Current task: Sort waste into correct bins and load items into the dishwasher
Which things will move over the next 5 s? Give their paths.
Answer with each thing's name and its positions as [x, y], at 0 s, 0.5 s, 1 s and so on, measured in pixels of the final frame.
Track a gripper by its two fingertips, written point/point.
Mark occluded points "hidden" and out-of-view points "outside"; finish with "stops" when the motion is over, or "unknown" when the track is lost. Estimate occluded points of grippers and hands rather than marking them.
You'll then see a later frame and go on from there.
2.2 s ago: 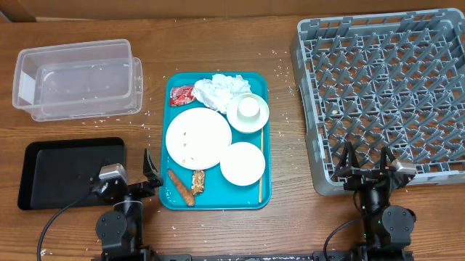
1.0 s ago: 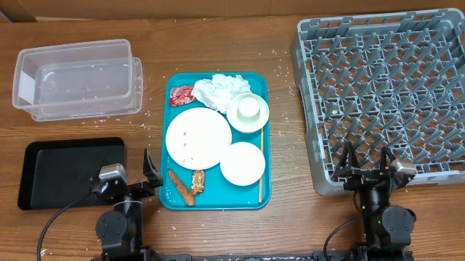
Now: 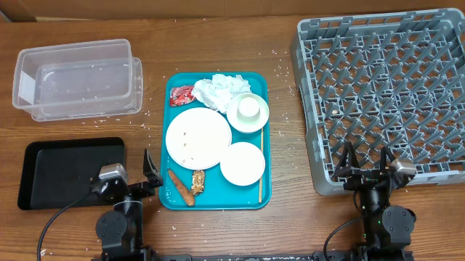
robot's left gripper: [109, 160]/[146, 151] [109, 160]/[146, 151] [109, 160]/[146, 151] [112, 158]/[149, 150] [139, 143]/[166, 151] [136, 129]/[171, 130] [168, 85]/[194, 83] [180, 95]/[217, 99] [169, 100]/[209, 101] [195, 99]/[229, 89] [202, 104]/[231, 90]

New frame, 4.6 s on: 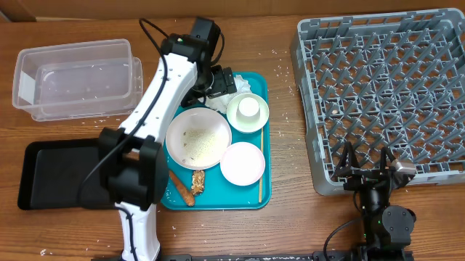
crumpled white napkin: [209, 94] [209, 94] [209, 94] [210, 94] [211, 94] [212, 96] [214, 97] [213, 90] [209, 70] [143, 62] [96, 69]
robot's left gripper: [197, 102]/[229, 92] [202, 104]/[231, 88] [199, 99]/[227, 83] [205, 97]/[221, 86] [208, 96]/[217, 90] [209, 97]/[214, 94] [211, 98]/[211, 98] [210, 89]/[210, 89] [207, 63]/[207, 63] [134, 41]/[134, 41] [60, 64]/[76, 36]

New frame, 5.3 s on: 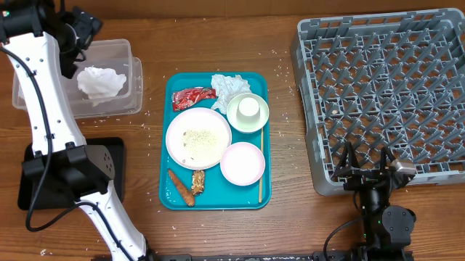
crumpled white napkin: [230, 90] [230, 90] [230, 90] [230, 90] [230, 90] [230, 91] [232, 71] [190, 47] [148, 52] [128, 70] [119, 79]
robot's left gripper: [82, 66]/[102, 32] [156, 57]/[184, 40] [204, 57]/[231, 47] [213, 77]/[237, 73] [215, 79]/[238, 75] [219, 85]/[233, 83] [228, 71]/[228, 71] [171, 18]/[171, 18] [97, 57]/[103, 50] [99, 74]/[118, 51] [160, 64]/[187, 50]

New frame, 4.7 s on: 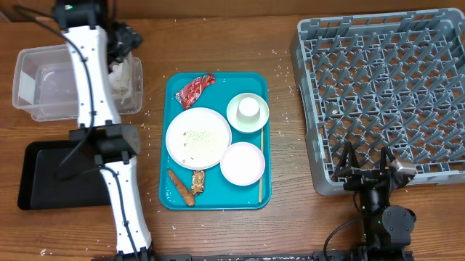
red wrapper: [195, 90] [195, 90] [194, 92] [192, 92] [190, 91] hidden hidden [94, 84] stops
robot's left gripper: [118, 69]/[140, 48] [179, 63]/[213, 56] [179, 87]/[211, 88] [188, 93]/[205, 95] [184, 61]/[184, 61] [93, 33]/[93, 33] [52, 77]/[72, 47] [74, 69]/[96, 38] [138, 27]/[172, 7] [233, 60]/[276, 58] [219, 71]/[263, 73]

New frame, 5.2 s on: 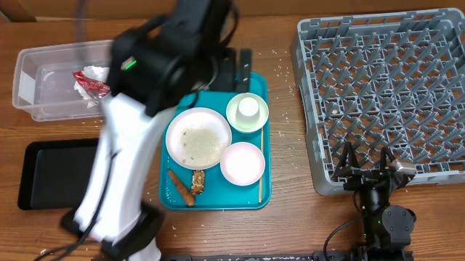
robot's left gripper: [194, 70]/[243, 72] [191, 93]/[237, 96] [192, 95]/[238, 98] [187, 93]/[233, 96] [180, 90]/[226, 93] [186, 102]/[230, 106] [207, 119]/[225, 121] [212, 129]/[236, 130] [207, 141]/[241, 143] [151, 116]/[189, 107] [128, 116]/[161, 95]

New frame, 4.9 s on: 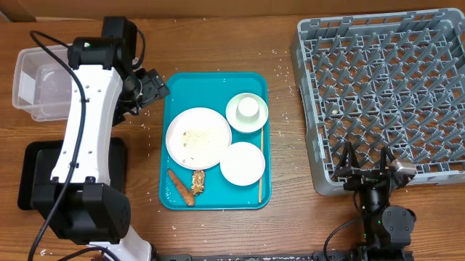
small white cup: [248, 109] [248, 109] [248, 109] [248, 109] [248, 109] [248, 109] [248, 109] [248, 110] [248, 111] [246, 106] [313, 69]
robot's left gripper: [127, 119]/[160, 98] [129, 109]/[161, 87] [127, 107]/[160, 86] [119, 109]/[152, 88] stops
robot's right gripper: [348, 143]/[383, 147] [340, 154]/[351, 139] [386, 140]/[392, 120] [312, 29]/[346, 21] [238, 94]/[273, 80] [224, 95]/[257, 82] [233, 106]/[263, 100] [237, 110]/[264, 106] [239, 110]/[262, 107] [243, 108]/[260, 106] [291, 34]/[312, 36]

